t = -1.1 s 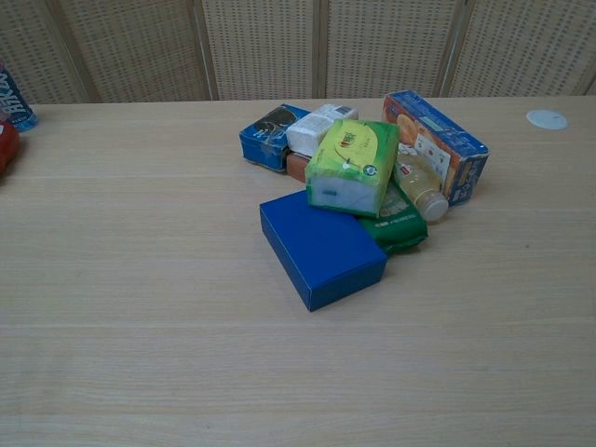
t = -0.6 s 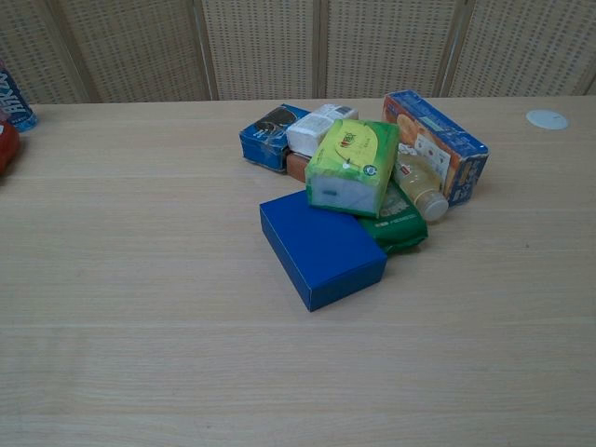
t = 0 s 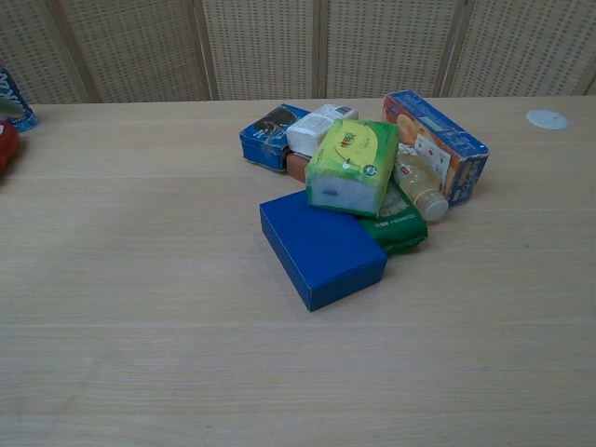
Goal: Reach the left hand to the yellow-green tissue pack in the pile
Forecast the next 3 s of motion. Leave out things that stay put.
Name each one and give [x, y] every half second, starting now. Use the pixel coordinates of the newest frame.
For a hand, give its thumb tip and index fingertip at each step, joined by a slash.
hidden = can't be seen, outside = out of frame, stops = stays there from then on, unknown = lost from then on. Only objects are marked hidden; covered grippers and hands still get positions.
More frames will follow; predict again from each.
left robot hand: outside [177, 143]/[273, 63] [269, 167]/[375, 110] [285, 179]/[390, 133] [298, 185]/[402, 148] [307, 190]/[401, 160] [308, 188]/[390, 164]

